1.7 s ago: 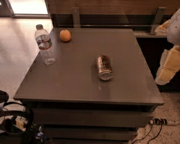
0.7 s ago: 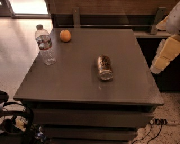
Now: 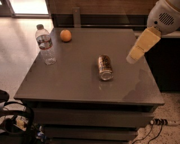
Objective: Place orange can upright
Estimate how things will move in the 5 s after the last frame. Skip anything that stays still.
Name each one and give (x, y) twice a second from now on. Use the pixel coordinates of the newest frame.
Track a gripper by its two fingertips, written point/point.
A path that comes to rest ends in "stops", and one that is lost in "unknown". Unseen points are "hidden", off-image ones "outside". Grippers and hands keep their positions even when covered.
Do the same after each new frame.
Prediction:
robot gripper: (130, 61)/(153, 26) (120, 57)/(150, 30) (110, 53)/(147, 33) (107, 52)/(146, 37) (99, 53)/(141, 45) (91, 55)/(136, 51) (86, 57)/(133, 57) (85, 60)/(130, 62) (86, 62)/(129, 64) (87, 63)/(129, 65) (93, 66)/(123, 67)

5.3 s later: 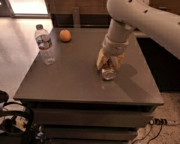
orange can: (107, 67) (108, 66) (106, 66) (112, 56) (112, 49) (110, 43) (109, 38) (106, 45) (105, 45) (104, 48) (103, 49)
robot gripper: (99, 68)/(117, 69) (99, 68)/(116, 68) (98, 68)/(114, 68) (104, 58)/(119, 56) (105, 51)/(118, 48) (103, 46)/(114, 41) (102, 41)/(110, 34) (99, 48)/(107, 41) (98, 49)/(106, 42) (97, 51)/(104, 45) (98, 53)/(103, 46)

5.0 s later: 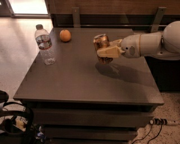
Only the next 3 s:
orange can: (103, 49) (102, 52) (102, 58) (103, 62) stops
robot gripper: (98, 53)/(103, 46) (97, 56)/(102, 49) (97, 62)/(102, 54) (98, 66)/(103, 58) (98, 68)/(103, 59) (97, 68)/(102, 59) (96, 69)/(102, 59)

